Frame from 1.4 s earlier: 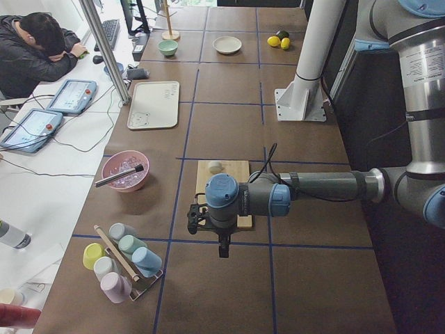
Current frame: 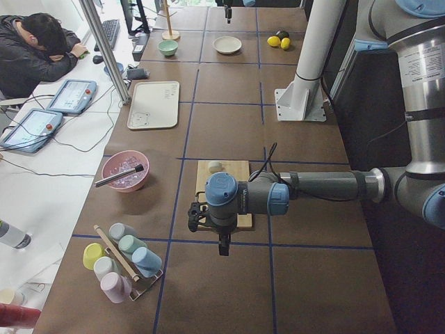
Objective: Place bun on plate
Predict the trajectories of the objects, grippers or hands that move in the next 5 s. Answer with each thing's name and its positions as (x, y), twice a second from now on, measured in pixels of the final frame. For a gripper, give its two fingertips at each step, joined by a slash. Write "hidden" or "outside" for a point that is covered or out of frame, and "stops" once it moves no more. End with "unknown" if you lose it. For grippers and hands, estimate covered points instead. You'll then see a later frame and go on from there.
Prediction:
cream round plate: (227, 45) (227, 45) (227, 45) (228, 45) (227, 49) (223, 60) (219, 71) (219, 95) (220, 100) stops
robot's right gripper: (228, 24)/(226, 19) (229, 36)/(228, 32) (230, 39)/(229, 36) (229, 41)/(229, 39) (228, 40)/(228, 40) (224, 43)/(224, 43) (220, 62)/(220, 62) (221, 86)/(221, 85) (224, 94)/(225, 93) (220, 81)/(222, 75) (214, 48)/(213, 39)

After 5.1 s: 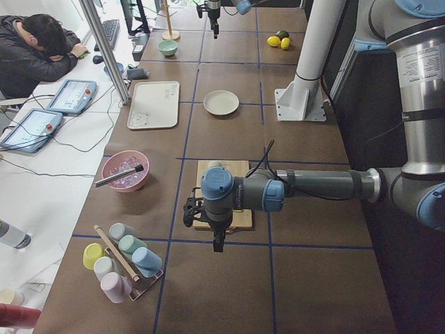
small white bun: (215, 167) hidden hidden hidden (215, 167) (215, 167) (215, 167) (215, 155) (215, 135) (215, 116) (220, 108)
robot's left gripper: (221, 248)/(223, 223) (211, 242)/(215, 218) (188, 225)/(195, 203) (189, 197)/(199, 178) (201, 175)/(204, 157) (213, 171)/(215, 156) (217, 175)/(219, 161) (218, 168)/(219, 163) (214, 149)/(214, 147) (220, 116)/(219, 115) (223, 100)/(222, 98)
robot's right gripper: (215, 39)/(212, 31) (227, 14)/(222, 7) (238, 3)/outside stops

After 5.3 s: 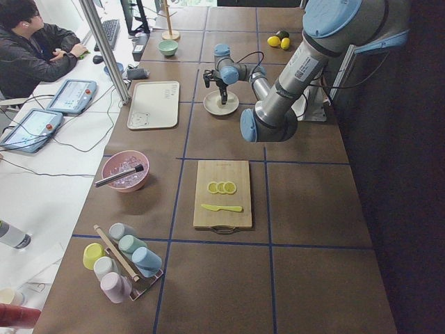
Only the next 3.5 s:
robot's left gripper: (224, 104)/(222, 99) (223, 106)/(220, 95) (219, 111)/(218, 99) (209, 133)/(215, 119) (199, 183)/(207, 165) (214, 237)/(216, 213) (218, 247)/(218, 222) (219, 249)/(219, 224)

